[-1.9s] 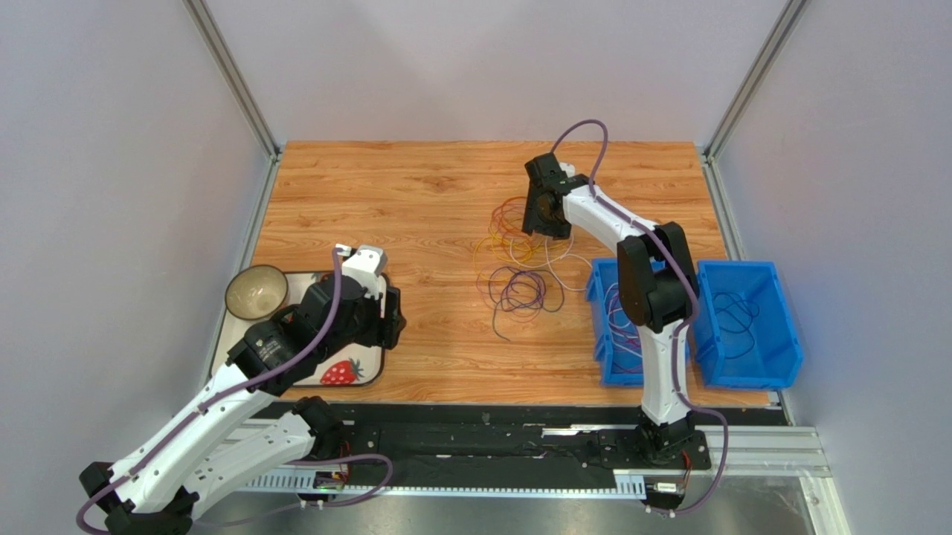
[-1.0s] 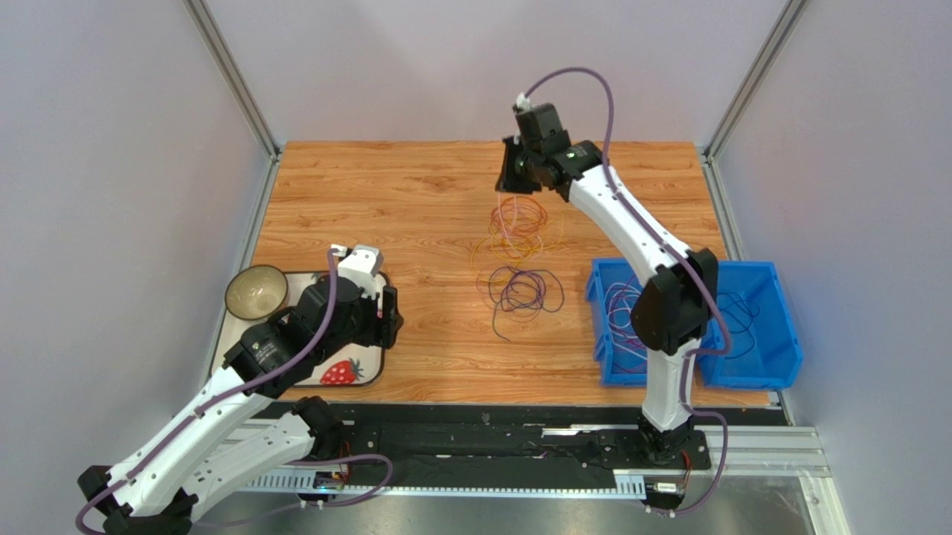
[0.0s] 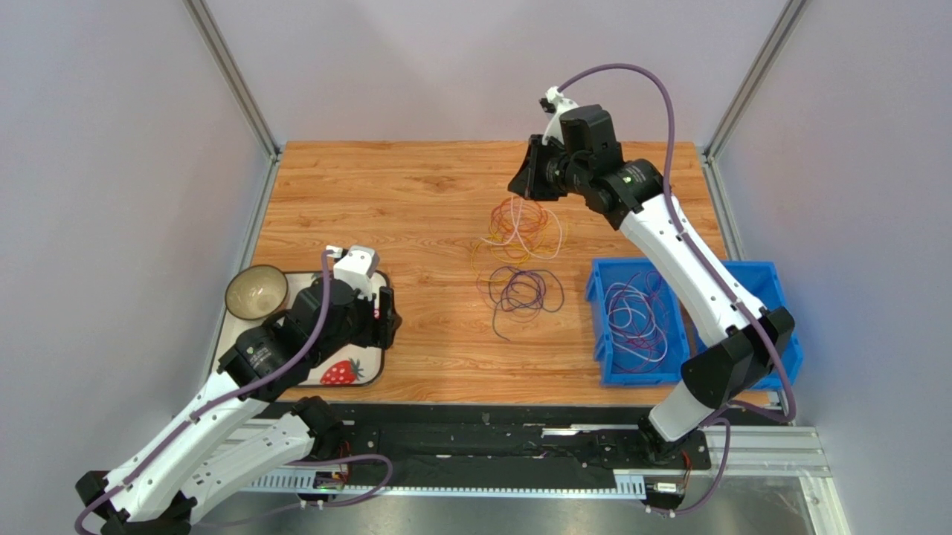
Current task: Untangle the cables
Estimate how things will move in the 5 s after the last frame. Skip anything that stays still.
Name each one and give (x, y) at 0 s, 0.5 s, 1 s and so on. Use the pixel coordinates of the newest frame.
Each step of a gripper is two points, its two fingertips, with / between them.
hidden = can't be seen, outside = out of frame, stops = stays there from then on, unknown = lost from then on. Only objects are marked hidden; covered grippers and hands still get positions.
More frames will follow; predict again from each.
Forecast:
white cable: (522, 229) (574, 253) (626, 296) (635, 311) (637, 320) (636, 327) (634, 331) (626, 324) stops
robot's left gripper: (369, 310)/(400, 319) (369, 310)/(400, 319) (369, 311)/(401, 319) (370, 311)/(401, 319) (371, 311)/(402, 320) (372, 312)/(402, 320) (371, 311)/(402, 320) (371, 312)/(402, 320) (372, 312)/(403, 320) (372, 312)/(402, 321) (405, 300)/(435, 306)
robot's right gripper: (513, 186)/(513, 186) (565, 188)/(565, 188) (637, 231)/(637, 231) (654, 262)/(654, 262) (654, 284)/(654, 284) (634, 295)/(634, 295) (617, 300)/(617, 300) (608, 293)/(608, 293) (611, 273)/(630, 279) (572, 248)/(594, 251) (555, 242)/(576, 245)

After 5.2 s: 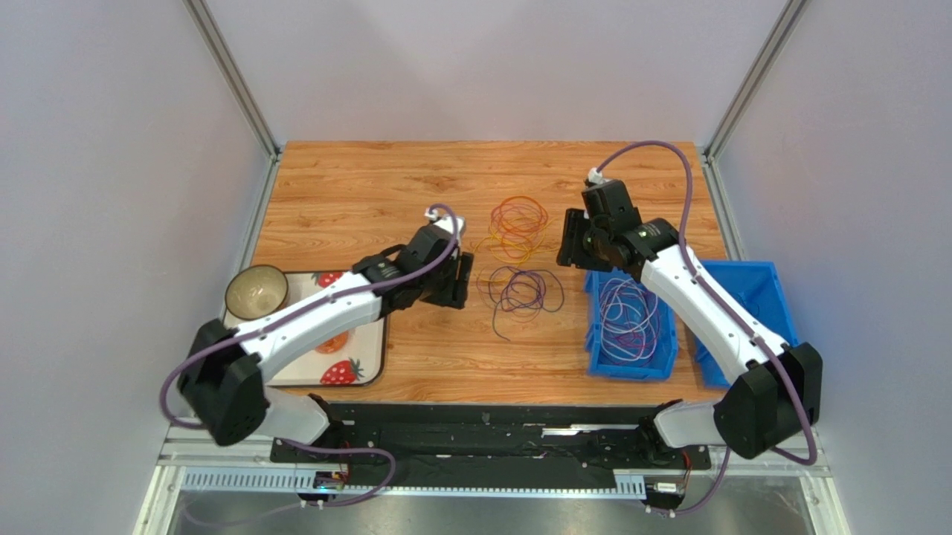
dark purple cable: (521, 293) (521, 293) (521, 293) (523, 294) (519, 286) (503, 254) (486, 274) (474, 307) (472, 324) stops
thin red cable: (510, 288) (510, 288) (510, 288) (512, 288) (508, 282) (493, 277) (485, 282) (481, 288) stops
robot's left gripper: (438, 289)/(466, 295) (497, 290)/(519, 301) (506, 290)/(526, 309) (516, 304)/(517, 306) (517, 285)/(517, 285) (495, 221)/(495, 221) (464, 294)/(464, 294) (448, 353)/(448, 353) (443, 360)/(443, 360) stops
robot's right gripper: (560, 259)/(581, 262) (573, 279)/(595, 281) (573, 281)/(595, 283) (573, 282)/(595, 284) (570, 283)/(592, 285) (566, 278)/(588, 281) (550, 285)/(569, 290) (508, 307)/(526, 313) (465, 298)/(488, 302) stops

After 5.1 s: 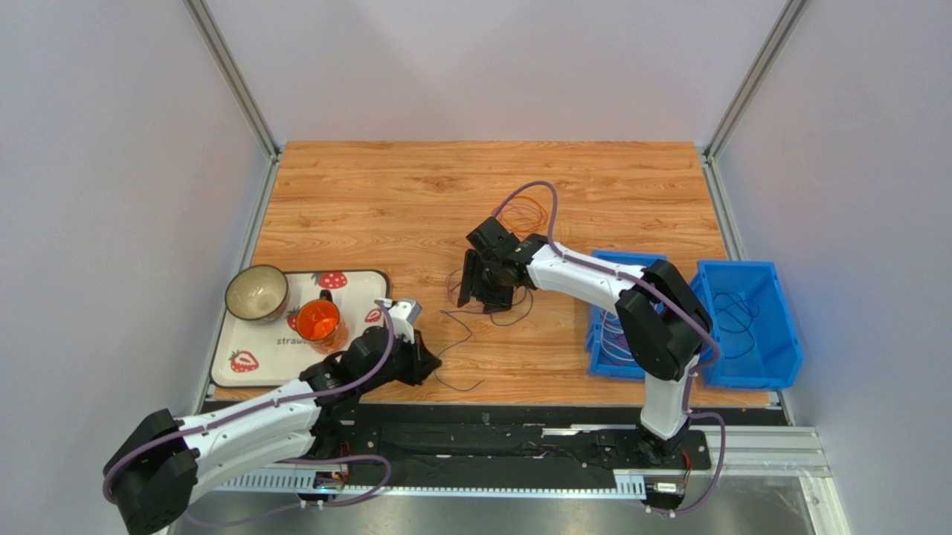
dark purple cable: (472, 327) (469, 328) (469, 325) (470, 323) (470, 322) (473, 319) (472, 317) (469, 315) (469, 312) stops
robot's left gripper: (439, 360)/(439, 360) (439, 359)/(439, 359) (437, 357)/(437, 357) (438, 352)/(438, 352) (437, 351)/(437, 351) (438, 347)/(438, 347) (435, 348)/(435, 348) (438, 334)/(438, 334) (438, 329)/(438, 329) (434, 327)/(434, 327) (441, 316)/(441, 316)
robot's right gripper: (461, 304)/(484, 309) (464, 312)/(478, 315) (468, 308)/(486, 309) (448, 306)/(472, 297) (434, 317)/(451, 308) (437, 299)/(452, 291) (442, 294)/(458, 290) (450, 317)/(462, 312) (448, 321)/(456, 316) (451, 323)/(459, 318) (453, 323)/(453, 323)

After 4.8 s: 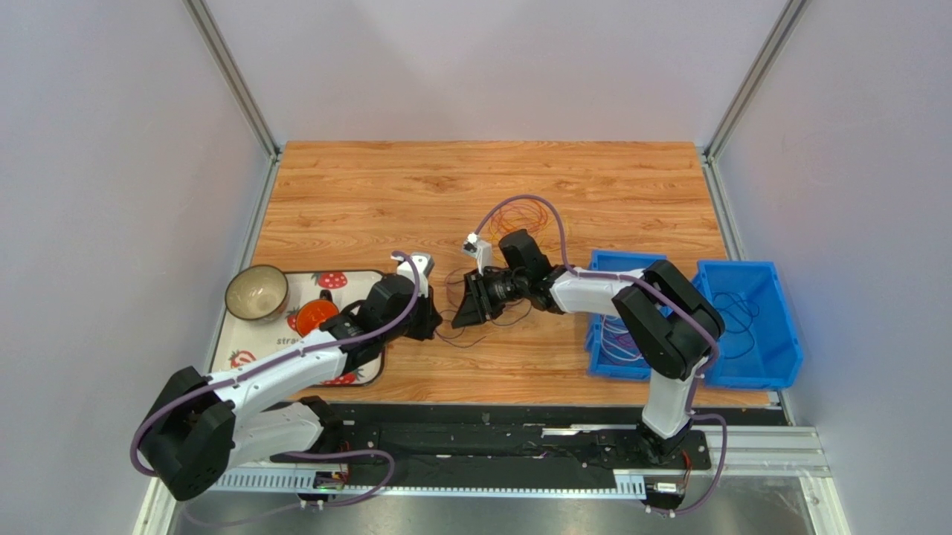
dark purple cable: (469, 306) (469, 306) (460, 284) (458, 230) (483, 215) (539, 223) (632, 225) (694, 245) (718, 261) (724, 270) (733, 298)
robot's left gripper: (439, 318)/(439, 318) (439, 316)/(442, 317) (398, 293)/(428, 299) (358, 303)/(391, 309) (357, 305)/(389, 311) (359, 306)/(391, 312) (359, 306)/(391, 312) (363, 307)/(393, 315) (366, 308)/(395, 316) stops
robot's right gripper: (452, 325)/(456, 322) (453, 321)/(453, 321) (454, 287)/(454, 287) (462, 234)/(462, 234) (489, 226)/(489, 226) (554, 224)/(554, 224) (655, 224)/(655, 224) (726, 236)/(726, 236) (735, 249)/(735, 249) (737, 248)/(737, 248) (752, 272)/(752, 272)

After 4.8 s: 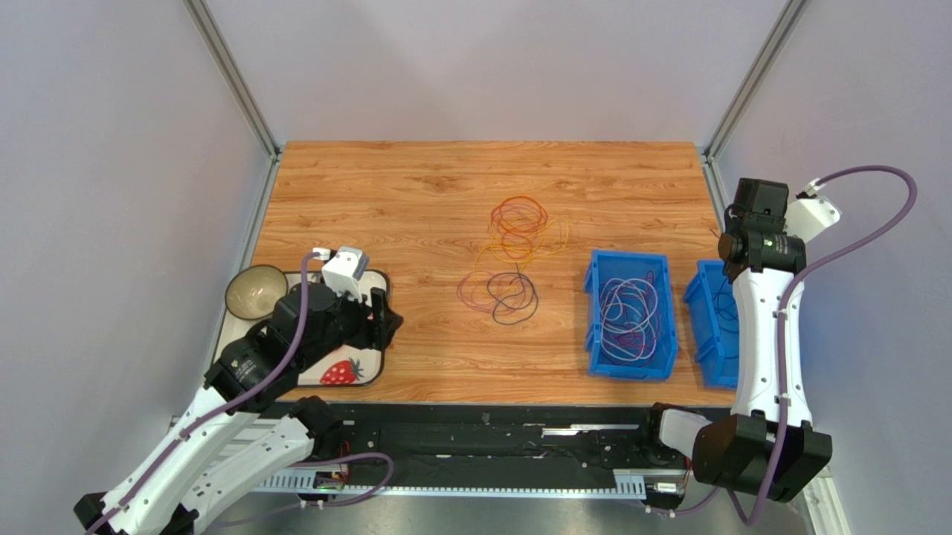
dark purple cable: (732, 294) (735, 308) stops
robot's left gripper: (372, 309)/(401, 317) (377, 311)/(406, 319) (377, 311)/(406, 320) (377, 311)/(406, 319) (378, 311)/(407, 319) (429, 310)/(453, 315) (474, 303)/(493, 313) (483, 300)/(503, 318) (486, 301)/(503, 319) (480, 316)/(496, 328) (474, 296)/(495, 313)
robot's right gripper: (751, 262)/(751, 262) (758, 306)/(758, 306) (757, 317)/(757, 318) (699, 248)/(734, 285) (551, 239)/(596, 246) (537, 277)/(581, 278) (542, 288)/(585, 288) (540, 291)/(583, 290) stops

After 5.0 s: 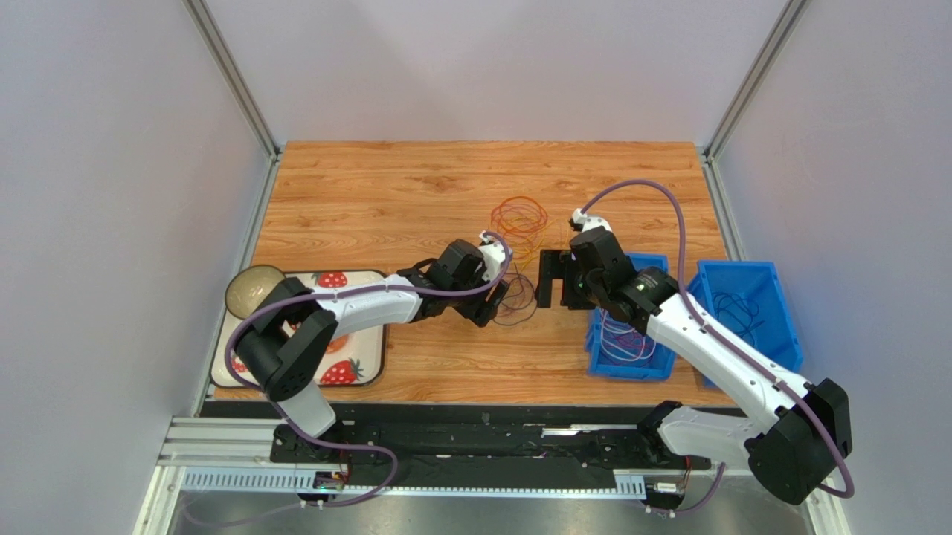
black cable: (512, 296) (512, 296) (512, 299) (512, 300) (512, 300) (511, 302) (509, 301) (500, 308) (485, 325) (484, 309) (480, 303)
thin red cable: (491, 291) (491, 291) (494, 296) (497, 299) (497, 301) (497, 303) (496, 302) (489, 307) (474, 320) (474, 308) (470, 302)
robot's left gripper: (475, 297)/(495, 314) (479, 306)/(497, 321) (474, 324)/(493, 336) (458, 331)/(479, 343) (468, 333)/(486, 349) (480, 336)/(481, 337) (478, 338)/(478, 338) (482, 319)/(482, 319) (476, 314)/(476, 314) (475, 293)/(475, 293) (468, 290)/(468, 290)
robot's right gripper: (537, 296)/(580, 295) (538, 298)/(581, 297) (538, 298)/(581, 297) (535, 300)/(578, 298) (537, 302)/(580, 301) (538, 304)/(580, 303) (534, 304)/(576, 303) (515, 300)/(551, 304) (497, 296)/(525, 307) (512, 326)/(543, 329) (507, 327)/(536, 324)

